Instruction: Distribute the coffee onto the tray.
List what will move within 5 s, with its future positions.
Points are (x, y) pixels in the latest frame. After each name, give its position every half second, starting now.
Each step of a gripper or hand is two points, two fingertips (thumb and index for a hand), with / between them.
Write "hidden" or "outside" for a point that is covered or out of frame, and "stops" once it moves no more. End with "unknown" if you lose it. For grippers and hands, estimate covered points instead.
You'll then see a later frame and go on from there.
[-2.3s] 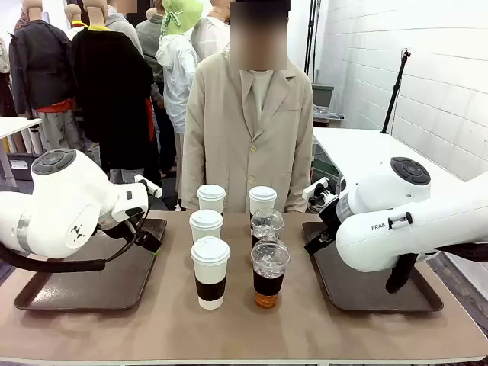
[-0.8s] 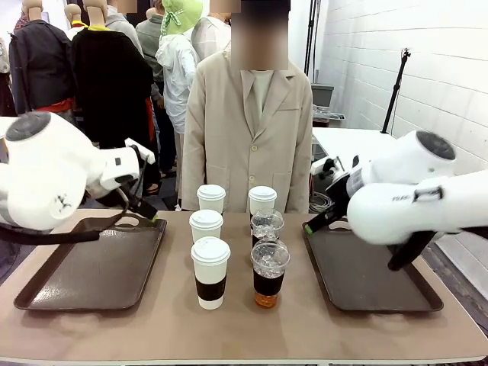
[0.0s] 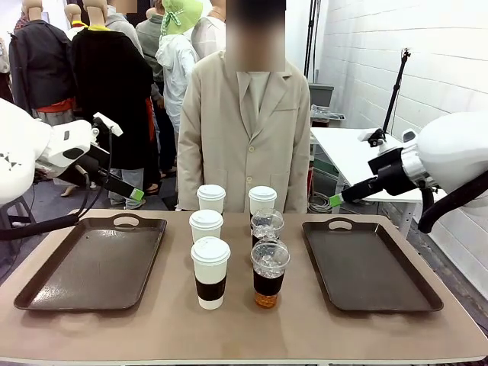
white lidded coffee cup: (210, 272) (210, 272) (210, 272) (210, 272) (210, 272) (211, 257) (211, 224) (192, 169) (135, 186) (99, 206) (94, 212)
hand on the left: outside outside (189, 179)/(178, 185) (203, 203)/(193, 214) (221, 233)/(213, 249) (225, 220)/(218, 236) (222, 184)/(216, 197) (199, 133)/(193, 142) (149, 162)/(123, 167) (115, 187)/(86, 187) (111, 191)/(80, 193)
robot's right gripper: (349, 196)/(332, 201) (347, 202)/(333, 206) (347, 204)/(333, 208) (349, 205)/(335, 209) (343, 208)/(333, 221) (335, 210)/(331, 230) (335, 215)/(332, 235) (330, 220)/(329, 241) (315, 233)/(319, 258) (309, 245)/(315, 271) (307, 249)/(312, 274)

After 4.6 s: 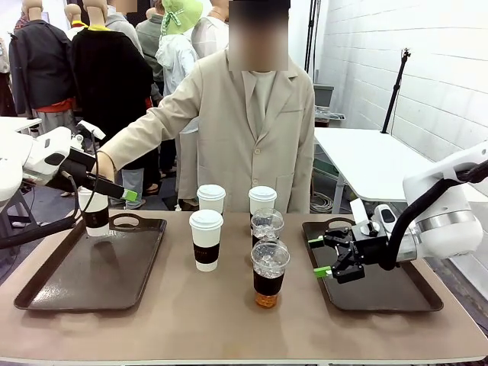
hand on the left: (109, 191)/(81, 191) (111, 191)/(79, 193) (139, 178)/(113, 174) (228, 182)/(222, 186) (225, 208)/(216, 213) (217, 209)/(208, 215) (208, 210)/(201, 218) (205, 211)/(198, 218) (212, 209)/(203, 217) (218, 207)/(207, 215) (221, 210)/(211, 219)
robot's right gripper: (309, 246)/(314, 272) (307, 249)/(312, 274) (307, 250)/(311, 275) (292, 258)/(297, 281) (282, 265)/(288, 288) (278, 267)/(285, 290) (271, 269)/(278, 292) (268, 268)/(273, 290) (262, 269)/(265, 291) (260, 271)/(262, 287) (263, 270)/(265, 284)

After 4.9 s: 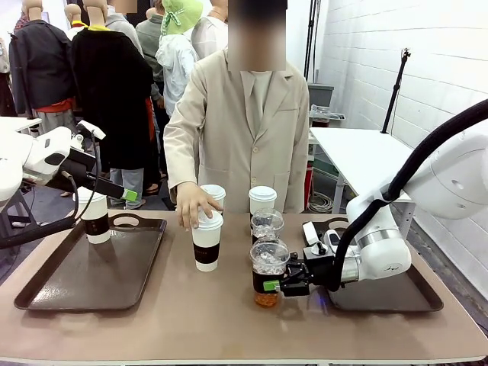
white lidded coffee cup: (206, 240) (206, 240) (197, 218) (163, 197) (115, 207) (85, 220) (73, 236) stops
clear iced coffee cup: (268, 271) (303, 252) (342, 228) (344, 226) (344, 226) (340, 221) (335, 215) (332, 219) stops
hand on the left: (222, 209)/(211, 218) (217, 213)/(212, 225) (206, 189)/(203, 197) (174, 168)/(169, 176) (130, 177)/(108, 182) (99, 191)/(69, 201) (93, 211)/(59, 218) (106, 195)/(74, 200) (164, 197)/(149, 201) (201, 209)/(196, 215) (203, 210)/(197, 216)
robot's right gripper: (261, 272)/(263, 286) (294, 253)/(297, 265) (334, 231)/(334, 240) (338, 228)/(337, 237) (338, 229)/(337, 238) (335, 224)/(333, 232) (330, 218)/(328, 225) (328, 221)/(325, 229) (325, 222)/(322, 230) (326, 221)/(322, 228) (333, 220)/(327, 229)

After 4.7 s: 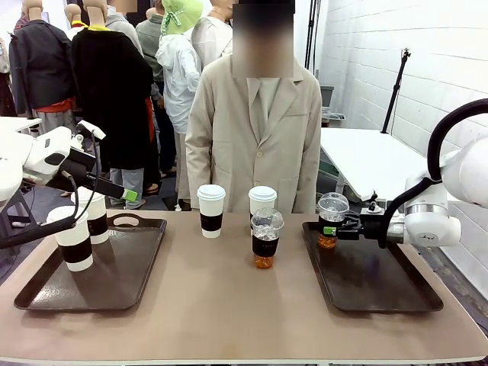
white lidded coffee cup: (211, 210) (211, 210) (211, 210) (211, 210) (205, 211) (172, 215) (140, 220) (130, 227) (120, 234) stops
hand on the left: (202, 214)/(197, 220) (204, 207)/(196, 213) (206, 200)/(196, 206) (214, 193)/(204, 199) (217, 188)/(205, 194) (187, 193)/(165, 196) (158, 198)/(126, 198) (155, 200)/(126, 193) (153, 201)/(126, 189) (166, 204)/(144, 196) (183, 207)/(167, 206)
robot's right gripper: (329, 220)/(324, 229) (338, 219)/(331, 228) (347, 225)/(341, 233) (354, 228)/(348, 237) (353, 229)/(347, 237) (353, 229)/(348, 238) (351, 232)/(348, 243) (331, 230)/(332, 246) (316, 232)/(319, 250) stops

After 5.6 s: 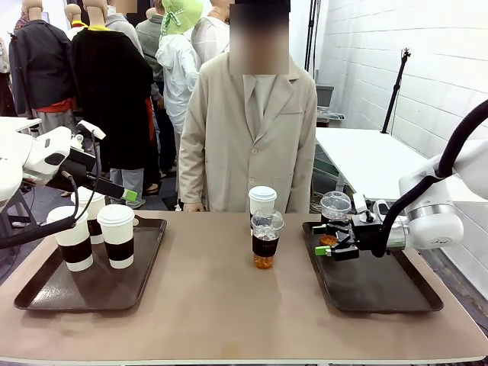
white lidded coffee cup: (262, 212) (262, 212) (262, 212) (262, 212) (250, 204) (234, 195) (210, 188) (159, 192) (136, 204) (130, 214) (130, 215)
hand on the left: (203, 210)/(195, 218) (205, 194)/(199, 197) (250, 170)/(247, 183) (270, 188)/(265, 200) (259, 185)/(252, 196) (241, 174)/(234, 185) (216, 164)/(207, 174) (172, 167)/(154, 171) (152, 189)/(126, 185) (151, 199)/(119, 189) (182, 197)/(159, 194)
robot's right gripper: (312, 232)/(315, 250) (300, 230)/(303, 248) (288, 234)/(291, 251) (293, 234)/(296, 251) (299, 236)/(301, 253) (299, 236)/(301, 253) (296, 236)/(299, 253) (286, 234)/(289, 251) (278, 234)/(280, 251) (271, 233)/(273, 250) (263, 232)/(265, 248)

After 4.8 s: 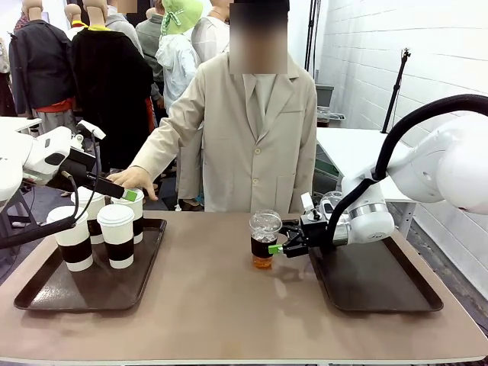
clear iced coffee cup: (265, 238) (264, 237) (263, 237) (264, 235) (275, 225) (311, 229) (328, 236) (340, 243) (343, 244) stops
hand on the left: (156, 199)/(120, 188) (222, 194)/(217, 202) (222, 204)/(217, 211) (216, 206)/(210, 212) (196, 209)/(188, 217) (188, 212)/(181, 220) outside outside outside outside outside
robot's right gripper: (266, 233)/(268, 249) (260, 233)/(261, 248) (256, 234)/(258, 248) (256, 234)/(256, 246) (264, 221)/(266, 232) (301, 226)/(303, 238) (328, 238)/(330, 251) (333, 243)/(336, 256) (334, 244)/(337, 256) (337, 242)/(341, 257) (353, 243)/(356, 257)

